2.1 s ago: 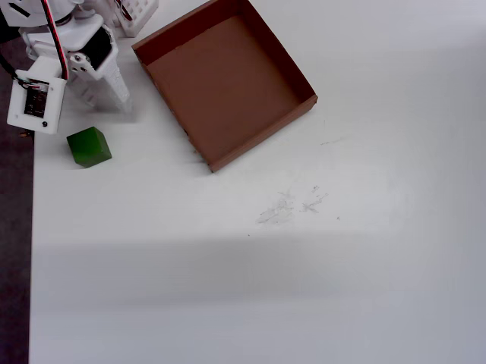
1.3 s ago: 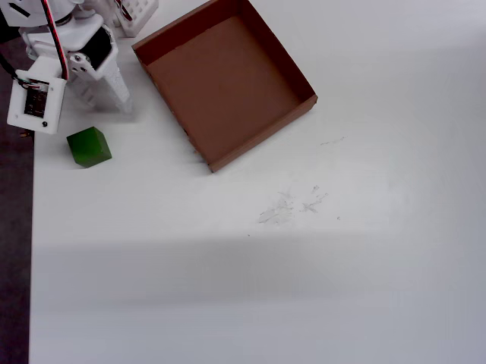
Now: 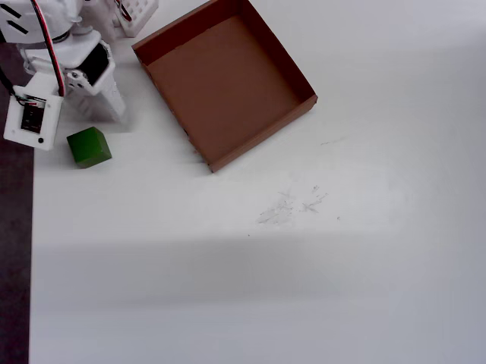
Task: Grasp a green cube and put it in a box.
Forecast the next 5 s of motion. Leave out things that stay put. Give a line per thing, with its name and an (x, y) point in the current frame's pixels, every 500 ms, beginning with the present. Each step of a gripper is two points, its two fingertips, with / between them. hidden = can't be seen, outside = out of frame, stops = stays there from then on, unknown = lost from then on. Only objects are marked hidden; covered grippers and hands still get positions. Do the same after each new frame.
white robot gripper: (125, 121)/(118, 124) (121, 93)/(115, 98) (107, 112)/(93, 125) (109, 118)/(78, 139) (111, 124)/(66, 152) (116, 131)/(65, 159) (119, 133)/(68, 163) (112, 142)/(65, 166) (108, 144)/(68, 161) (104, 148)/(68, 159) (102, 150)/(67, 161)

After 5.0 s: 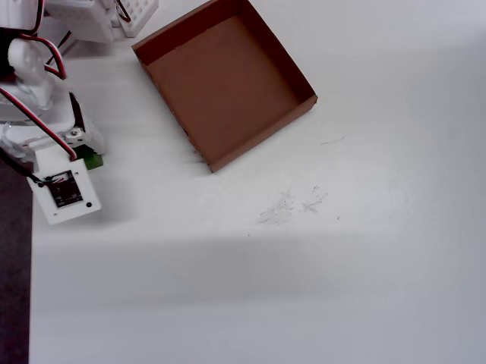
green cube: (83, 152) (84, 136) (103, 115) (152, 98) (195, 78) (200, 74) (201, 78) (200, 84) (199, 89) stops
white robot gripper: (102, 150)/(67, 161) (103, 130)/(68, 146) (118, 103)/(89, 127) (162, 82)/(140, 111) (200, 61)/(188, 95) (206, 57)/(196, 89) (205, 63)/(193, 99) (202, 71)/(188, 113) (189, 79)/(175, 121) (137, 92)/(129, 107) (117, 100)/(111, 103)

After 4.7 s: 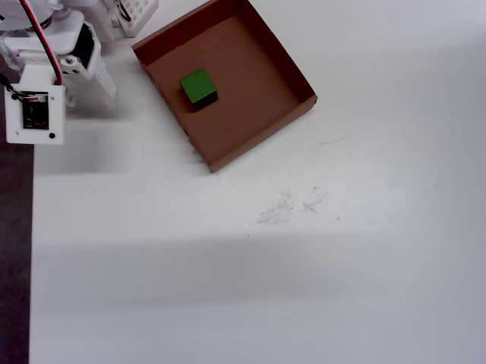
white robot gripper: (116, 97)/(110, 101) (117, 102)/(111, 105) (118, 107)/(112, 109) stops

